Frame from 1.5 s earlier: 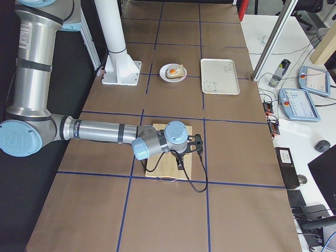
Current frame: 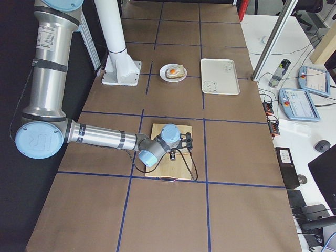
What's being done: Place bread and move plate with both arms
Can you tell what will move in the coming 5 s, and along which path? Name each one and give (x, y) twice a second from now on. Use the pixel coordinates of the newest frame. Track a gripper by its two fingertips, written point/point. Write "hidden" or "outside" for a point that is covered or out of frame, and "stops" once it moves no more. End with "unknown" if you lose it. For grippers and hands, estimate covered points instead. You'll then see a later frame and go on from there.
plain bread slice: (180, 148) (180, 148) (180, 147) (180, 147) (180, 146) (180, 144) (180, 140) stops
robot's right gripper: (172, 144)/(173, 156) (172, 144)/(173, 154) (172, 144)/(173, 152) (172, 144)/(172, 152) (171, 145)/(172, 151) (171, 146)/(171, 148) (171, 141)/(172, 141) (171, 139)/(171, 139) (171, 143)/(172, 147) stops

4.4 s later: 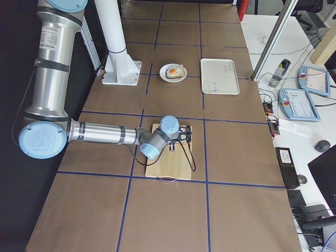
plain bread slice: (180, 139) (179, 138) (179, 138) (179, 136) (180, 134) (181, 125) (187, 107) (190, 85) (185, 68) (181, 65) (178, 67)
robot's right gripper: (173, 140)/(173, 146) (172, 141)/(172, 146) (171, 141)/(172, 145) (172, 142)/(172, 144) (173, 138)/(173, 139) (174, 131)/(174, 131) (180, 111)/(180, 111) (187, 83)/(187, 84) (182, 65)/(182, 65) (174, 62)/(174, 62) (172, 66)/(172, 66)

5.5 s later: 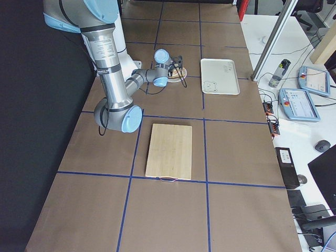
robot's left gripper: outside outside outside outside outside outside/(192, 2) (190, 15)/(188, 17) (182, 33)/(181, 32) (173, 51)/(173, 48) (169, 62)/(170, 58) (169, 65)/(171, 62)
robot's right gripper: (173, 72)/(173, 72) (175, 72)/(175, 76) (187, 78)/(188, 90) (198, 93)/(202, 104) (188, 128)/(195, 142) (167, 156)/(172, 174) (162, 160)/(166, 179) stops

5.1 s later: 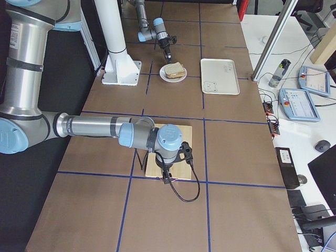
plain bread slice: (175, 70) (175, 70) (175, 70) (174, 70) (174, 71) (179, 66) (194, 64) (213, 68) (219, 72) stops
white round plate: (173, 73) (173, 73) (173, 74) (173, 74) (173, 74) (179, 69) (194, 67) (213, 71) (218, 73) stops
bread slice with fried egg: (175, 72) (175, 72) (175, 73) (175, 73) (175, 73) (181, 68) (196, 66) (215, 71) (220, 73) stops
robot's left gripper: (169, 65)/(171, 63) (170, 67)/(170, 66) (169, 67)/(170, 67) (169, 69)/(169, 68) (169, 68)/(169, 68) (172, 62)/(172, 62) (187, 60)/(187, 60) (205, 65)/(205, 65) (209, 71)/(210, 70) (210, 68)/(214, 65) (201, 58)/(207, 57)

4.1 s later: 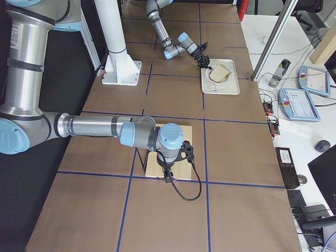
robot's left gripper: (210, 71)/(211, 70) (208, 66)/(214, 62) (198, 53)/(204, 55) (190, 35)/(189, 41) (190, 16)/(187, 22) outside/(183, 5) outside stops

